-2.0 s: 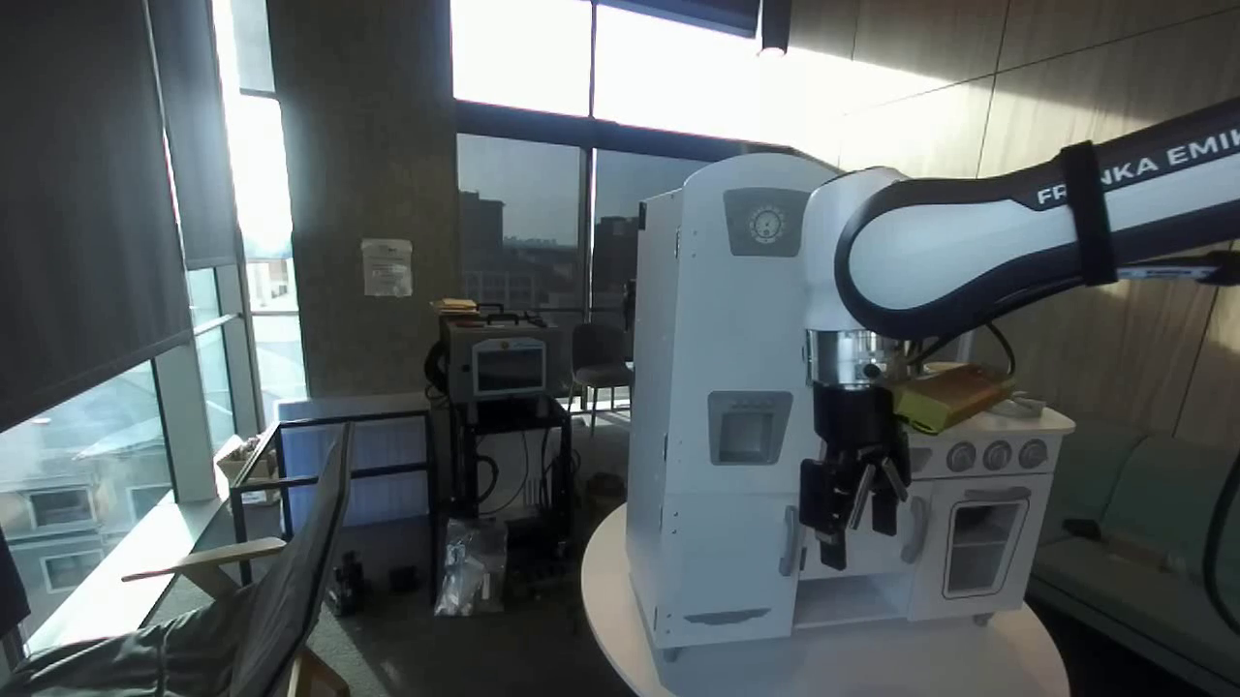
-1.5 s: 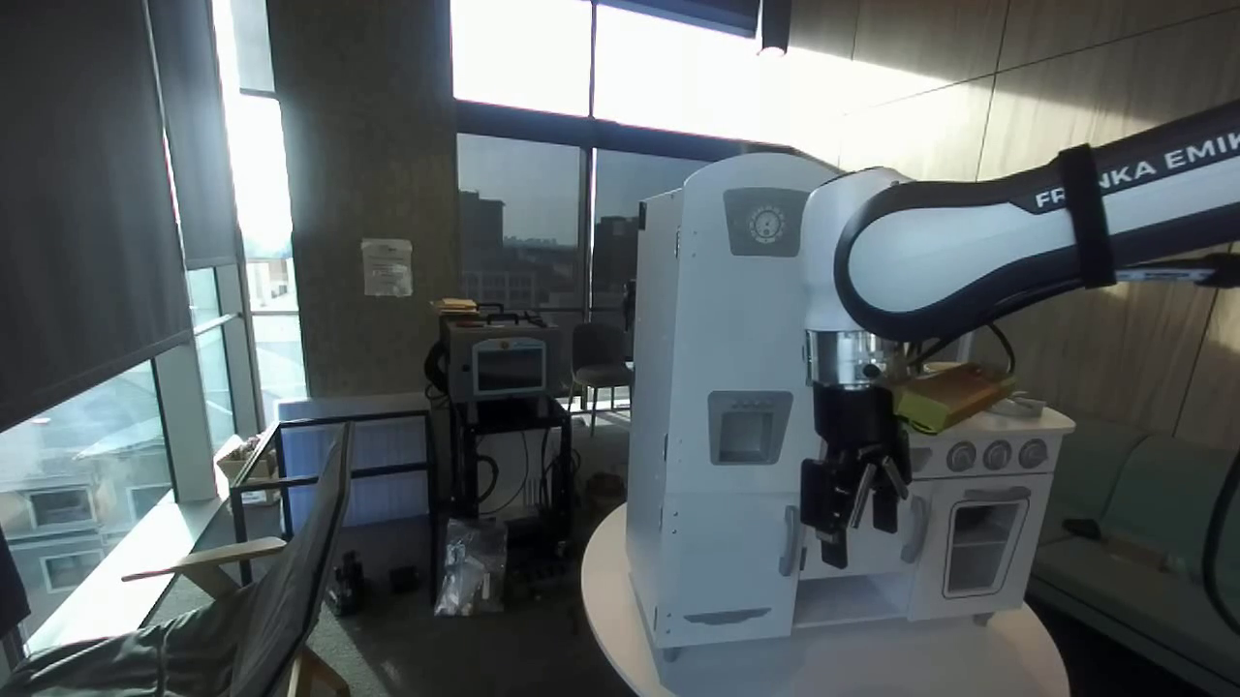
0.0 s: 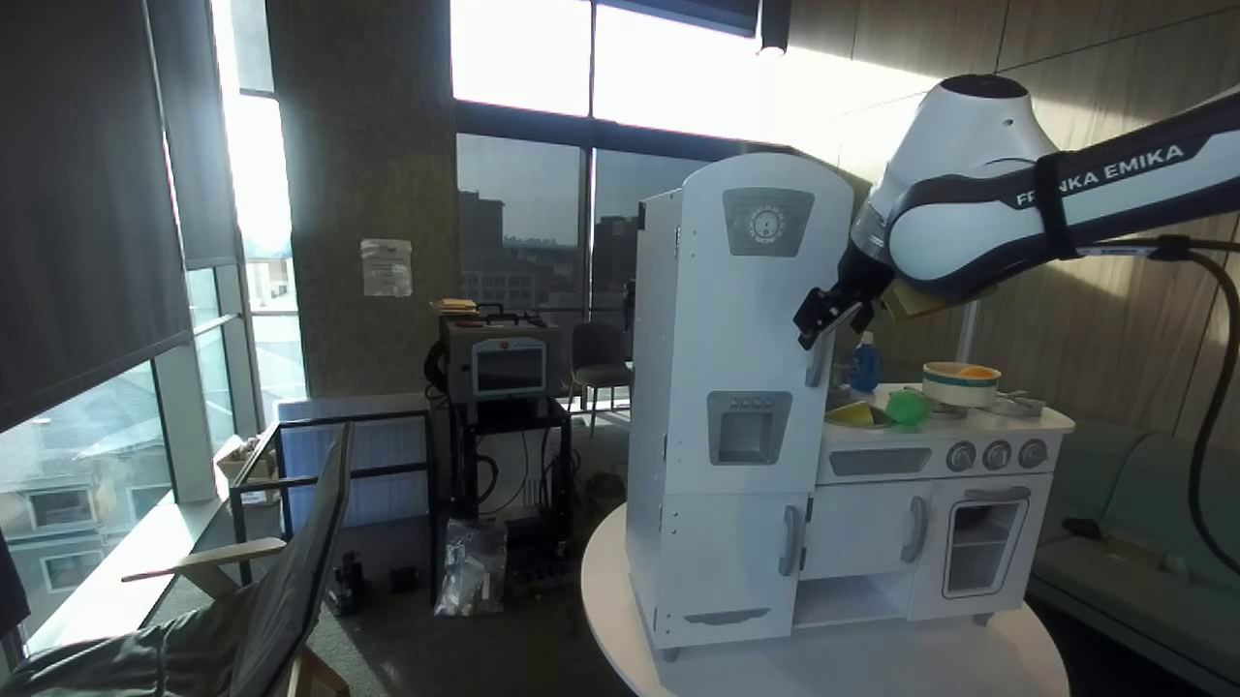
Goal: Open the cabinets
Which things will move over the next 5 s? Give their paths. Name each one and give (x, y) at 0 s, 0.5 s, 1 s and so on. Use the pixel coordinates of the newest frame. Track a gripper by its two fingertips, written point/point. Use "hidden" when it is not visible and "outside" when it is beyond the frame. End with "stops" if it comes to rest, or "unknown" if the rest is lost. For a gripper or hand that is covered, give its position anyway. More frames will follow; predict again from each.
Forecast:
tall white arched fridge door: (752, 325) (752, 325) (751, 325) (750, 325) (755, 325) (762, 328) (763, 334) (752, 342) (718, 352) (661, 354) (614, 340)
gripper: (854, 327)/(806, 343) (834, 338)/(792, 352) (827, 342)/(812, 347) (824, 342)/(815, 344) (828, 344)/(819, 347) (842, 356)/(831, 359) (927, 390)/(872, 400) (990, 362)/(913, 368) (930, 370)/(862, 375) (871, 411)/(807, 420) (840, 487)/(782, 494)

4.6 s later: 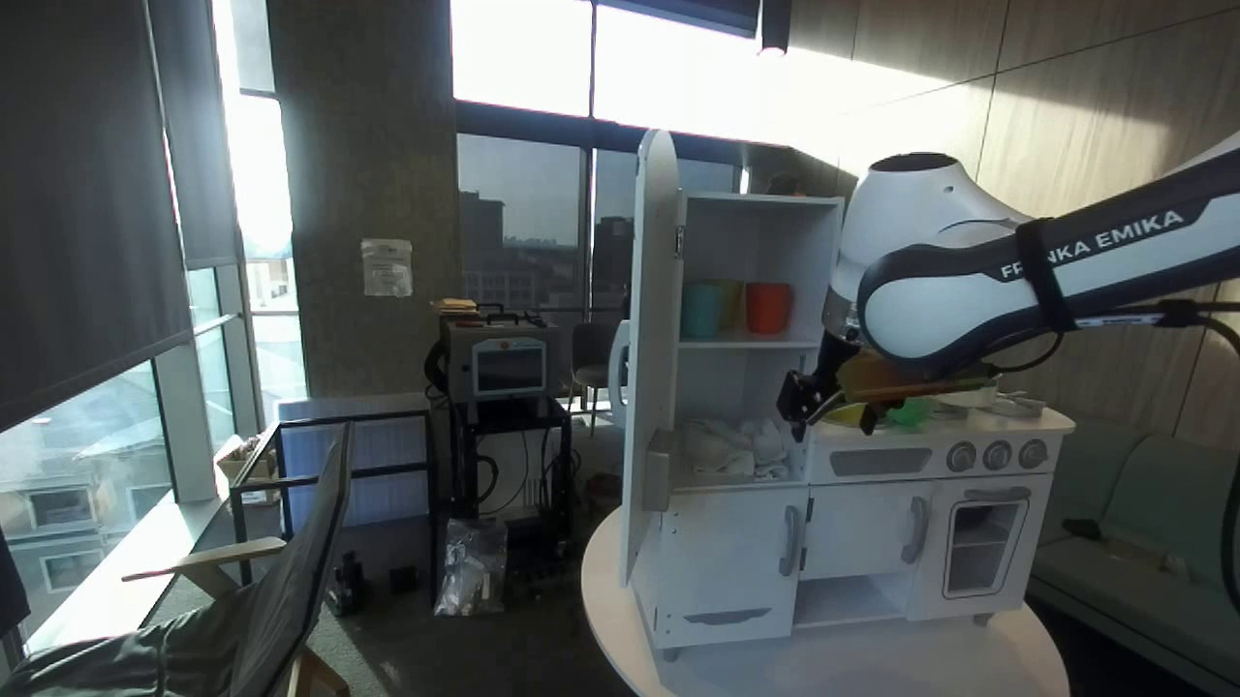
tall white arched fridge door: (649, 354) (605, 336) (593, 324) (598, 332) stops
gripper: (863, 427)/(800, 435) (839, 500)/(782, 508) (836, 537)/(785, 545) (819, 505)/(777, 517) (778, 563)/(738, 578) (798, 550)/(758, 564) (798, 527)/(759, 542) (791, 532)/(753, 547) (795, 543)/(774, 551) (796, 554)/(787, 558) (805, 588)/(790, 592)

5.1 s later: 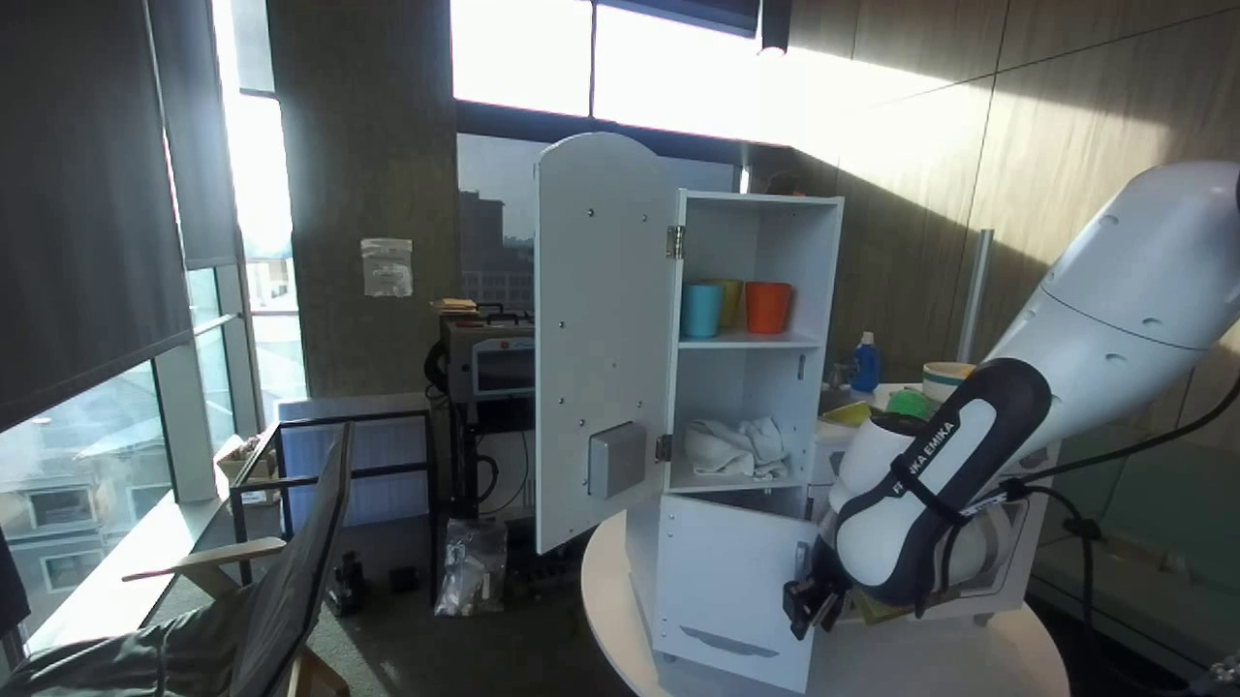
square white freezer door: (736, 590) (733, 607) (724, 616) (700, 623) (674, 628) (648, 627) (624, 619) (614, 612) stops
gripper: (819, 622)/(795, 629) (907, 645)/(855, 666) (929, 547)/(880, 575) (869, 520)/(832, 561) (797, 541)/(764, 585) (739, 553)/(704, 595) (764, 539)/(724, 574) (844, 508)/(800, 532) (900, 487)/(854, 500) (867, 572)/(828, 583) (902, 560)/(865, 566)

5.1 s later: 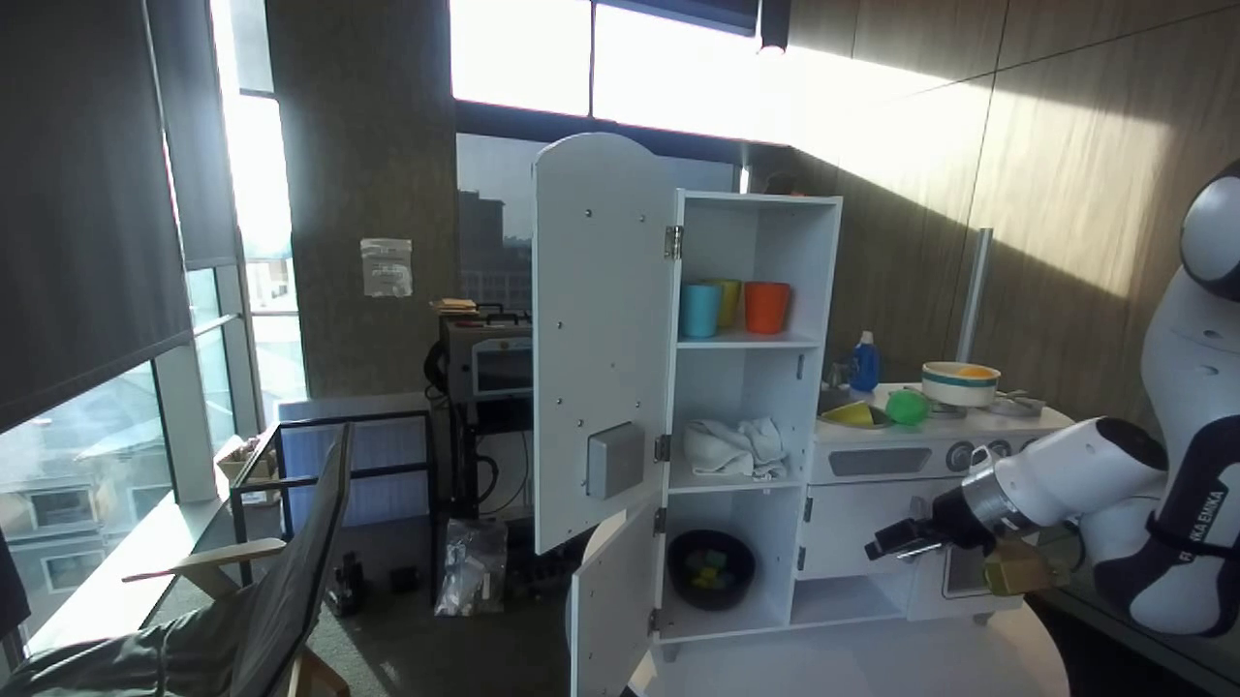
gripper: (905, 553)/(868, 557) (912, 528)/(872, 527) (922, 531)/(880, 529) (945, 516)/(901, 514) (938, 518)/(896, 519) (919, 512)/(880, 513) (922, 517)/(885, 517) (939, 539)/(901, 539) (1005, 551)/(951, 550) (1032, 539)/(971, 522) (990, 512)/(936, 483)

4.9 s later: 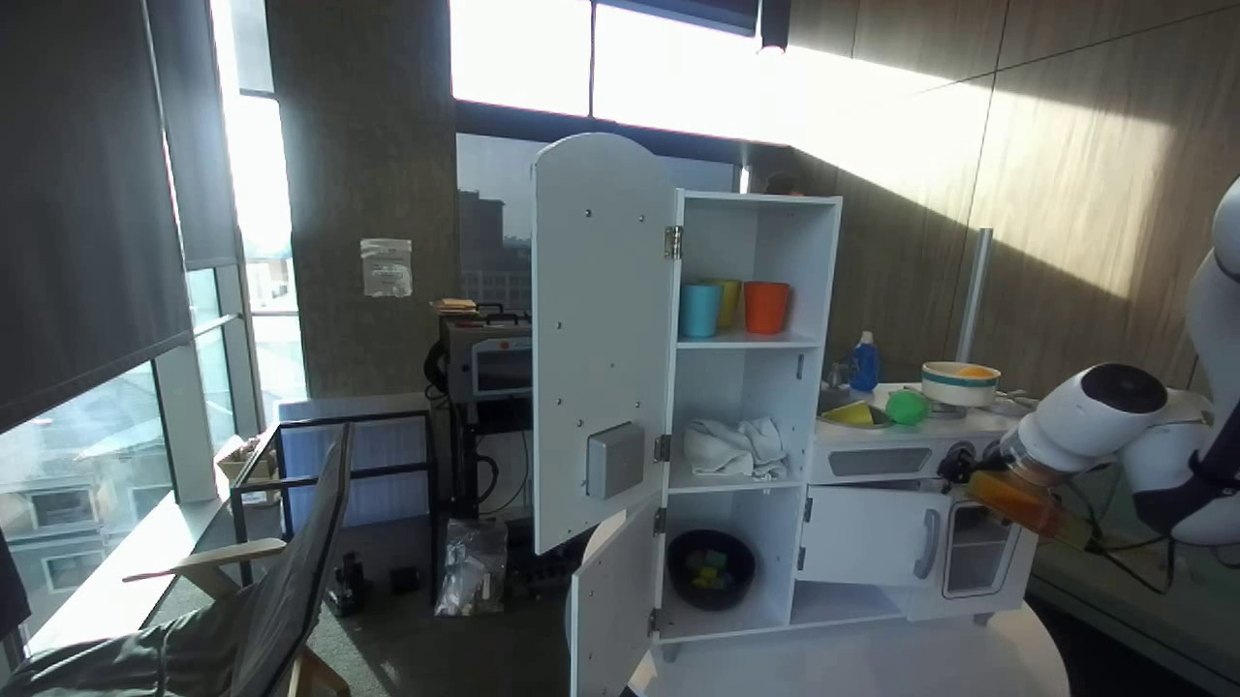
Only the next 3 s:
small white cabinet door: (876, 536) (876, 536) (879, 545) (883, 554) (885, 566) (876, 576) (833, 585)
gripper: (1003, 521)/(947, 493) (977, 499)/(925, 470) (972, 525)/(921, 494) (989, 556)/(932, 524) (1001, 567)/(936, 541) (992, 570)/(926, 550) (926, 560)/(864, 549)

